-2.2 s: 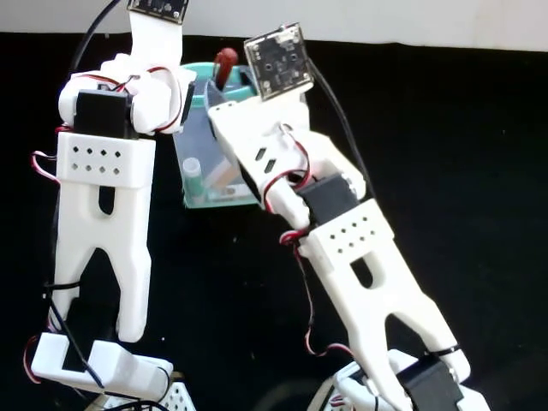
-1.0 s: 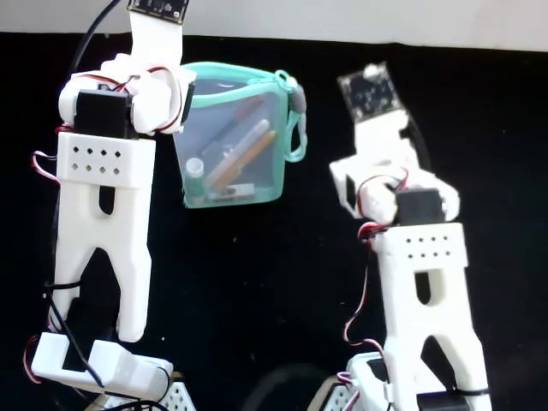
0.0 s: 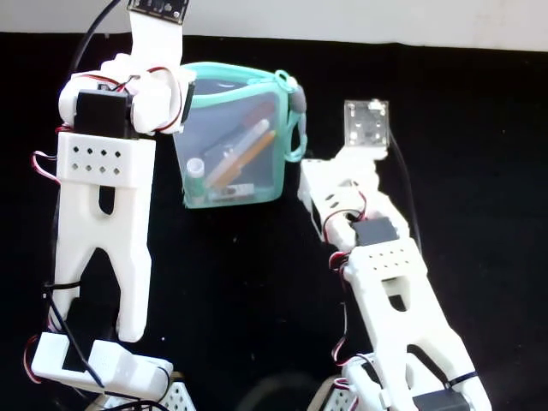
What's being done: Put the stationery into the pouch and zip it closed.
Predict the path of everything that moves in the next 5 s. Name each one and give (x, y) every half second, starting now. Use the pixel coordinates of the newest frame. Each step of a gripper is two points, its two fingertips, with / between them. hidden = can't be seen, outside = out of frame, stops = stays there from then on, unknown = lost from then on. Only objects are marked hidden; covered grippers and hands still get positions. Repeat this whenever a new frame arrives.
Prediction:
left gripper: (170, 92)/(175, 94) (170, 92)/(175, 94) (170, 92)/(175, 94) (170, 92)/(175, 94) (170, 92)/(175, 94) (170, 92)/(175, 94) (170, 92)/(175, 94) (170, 92)/(175, 94) (171, 92)/(176, 94) (176, 91)/(181, 92) (178, 79)/(197, 81)
right gripper: (309, 153)/(351, 144) (302, 140)/(343, 133) (298, 127)/(337, 123) (292, 124)/(326, 122) (291, 122)/(309, 119) (310, 122)/(319, 118) (324, 120)/(332, 116) (325, 117)/(334, 112) (332, 110)/(342, 105) (363, 91)/(372, 88) (377, 83)/(387, 80)

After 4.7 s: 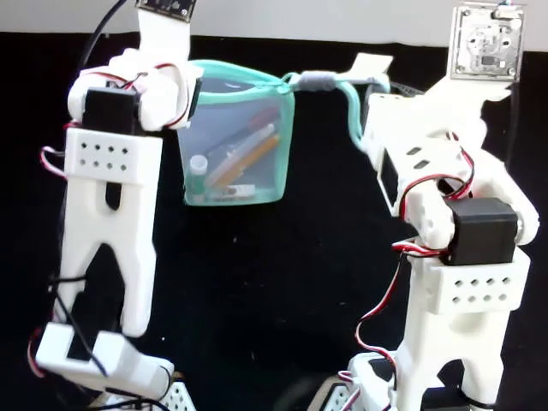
clear pouch with mint trim: (235, 134) (234, 137) (233, 141) (233, 145) (236, 142) (240, 139) (243, 136) (246, 132) (252, 141) (262, 167) (272, 193)
red-capped pen: (242, 131) (241, 135) (241, 140) (240, 144) (242, 142) (244, 140) (245, 141) (247, 143) (250, 155) (257, 183) (264, 210)
white pen: (240, 155) (240, 157) (241, 160) (241, 162) (243, 159) (244, 156) (246, 155) (249, 154) (253, 165) (258, 191) (263, 217)
orange pen: (247, 163) (247, 165) (247, 167) (247, 170) (248, 167) (249, 164) (251, 163) (254, 163) (257, 173) (263, 198) (268, 223)
green and white glue stick: (198, 176) (199, 174) (199, 173) (200, 171) (201, 169) (201, 167) (207, 159) (215, 150) (233, 156) (268, 186) (303, 216)
white eraser: (233, 192) (234, 190) (235, 189) (236, 187) (237, 187) (237, 186) (241, 185) (246, 184) (252, 192) (260, 214) (268, 236)
left gripper: (178, 90)/(183, 92) (178, 72)/(206, 74) (178, 54)/(229, 56) (178, 36)/(252, 38) (171, 75)/(224, 78) (164, 114)/(196, 119) (171, 122)/(191, 126) (181, 122)/(192, 125) stops
right gripper: (375, 84)/(384, 81) (378, 82)/(388, 79) (382, 79)/(391, 77) (385, 77)/(395, 74) (386, 76)/(395, 74) (386, 75)/(396, 73) (376, 71)/(386, 68) (363, 66)/(373, 62) (352, 66)/(362, 61) (344, 71)/(354, 67) (336, 77)/(346, 73)

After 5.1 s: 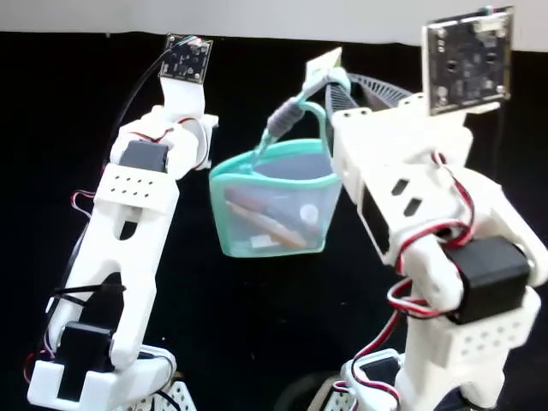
clear pouch with mint trim: (274, 199) (274, 202) (274, 202) (275, 202) (275, 203) (276, 203) (276, 203) (277, 201) (279, 197) (273, 194) (260, 191)
red-capped pen: (265, 216) (265, 214) (265, 214) (265, 215) (265, 216) (265, 217) (265, 217) (266, 216) (268, 214) (264, 211) (255, 208)
white pen: (264, 223) (264, 226) (264, 226) (264, 227) (264, 227) (264, 228) (264, 228) (265, 227) (266, 224) (262, 221) (253, 218)
orange pen: (269, 228) (268, 230) (268, 230) (268, 231) (268, 231) (268, 231) (268, 231) (269, 230) (269, 228) (263, 225) (252, 222)
green and white glue stick: (310, 222) (311, 223) (311, 223) (311, 224) (311, 224) (311, 224) (311, 224) (311, 223) (310, 221) (305, 219) (296, 218)
white eraser: (270, 241) (270, 242) (270, 242) (270, 242) (270, 242) (270, 242) (270, 242) (270, 241) (269, 239) (265, 237) (259, 236)
left gripper: (184, 122)/(193, 124) (118, 116)/(130, 116) (107, 139)/(149, 159) (121, 149)/(165, 182) (136, 159)/(182, 205) (171, 176)/(213, 224) (202, 177)/(231, 217) (227, 182)/(240, 201) (237, 187)/(242, 193) (228, 184)/(233, 190) (211, 177)/(216, 183)
right gripper: (334, 78)/(344, 74) (323, 84)/(333, 80) (321, 85)/(331, 80) (320, 85)/(330, 81) (318, 85)/(328, 82) (318, 86)/(327, 83) (318, 86)/(328, 83) (325, 85)/(335, 82) (343, 83)/(352, 79) (391, 82)/(400, 78) (456, 81)/(465, 78)

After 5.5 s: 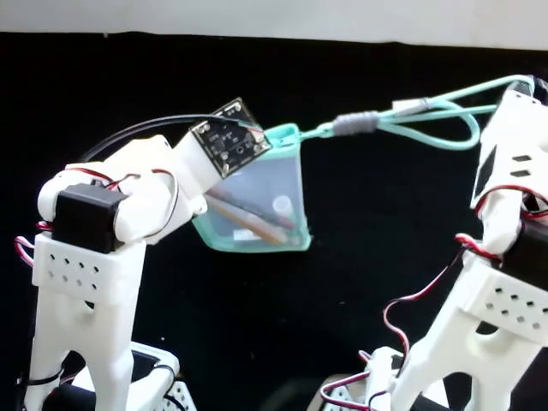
clear pouch with mint trim: (248, 188) (247, 188) (240, 179) (236, 168) (224, 154) (191, 158) stops
red-capped pen: (247, 205) (246, 205) (240, 195) (237, 186) (227, 170) (188, 137) stops
white pen: (245, 215) (245, 215) (240, 209) (237, 199) (225, 185) (184, 160) stops
orange pen: (241, 219) (241, 219) (234, 214) (231, 205) (218, 192) (193, 173) stops
green and white glue stick: (287, 217) (287, 216) (281, 204) (276, 195) (261, 177) (234, 170) stops
white eraser: (253, 235) (252, 233) (250, 228) (247, 223) (236, 213) (219, 201) stops
left gripper: (193, 170)/(199, 176) (193, 170)/(198, 176) (181, 162)/(189, 170) (174, 145)/(202, 164) (158, 122)/(230, 147) (133, 98)/(218, 110) (128, 104)/(146, 108) (86, 198)/(94, 200) (63, 279)/(70, 282) (144, 207)/(151, 209) (129, 237)/(135, 238)
right gripper: (521, 80)/(530, 77) (494, 96)/(504, 93) (362, 114)/(383, 111) (349, 132)/(402, 130) (348, 139)/(399, 137) (348, 139)/(399, 137) (352, 142)/(370, 141) (362, 193)/(370, 193) (364, 212)/(372, 212) (357, 215)/(365, 214) (349, 236)/(357, 235)

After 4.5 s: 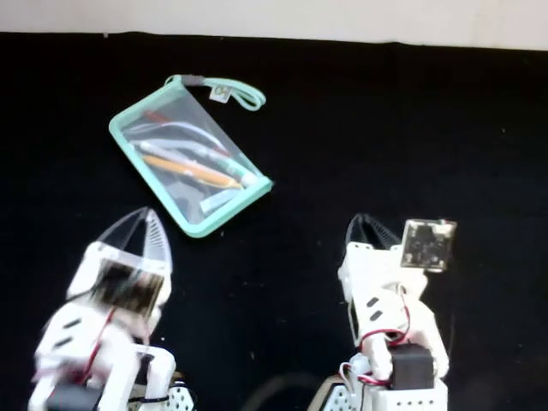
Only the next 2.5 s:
left gripper: (144, 207)/(151, 209) (129, 237)/(135, 238) (125, 267)/(131, 267) (127, 278)/(133, 279) stops
right gripper: (357, 215)/(365, 214) (349, 236)/(357, 235) (347, 269)/(355, 268) (348, 286)/(355, 285) stops

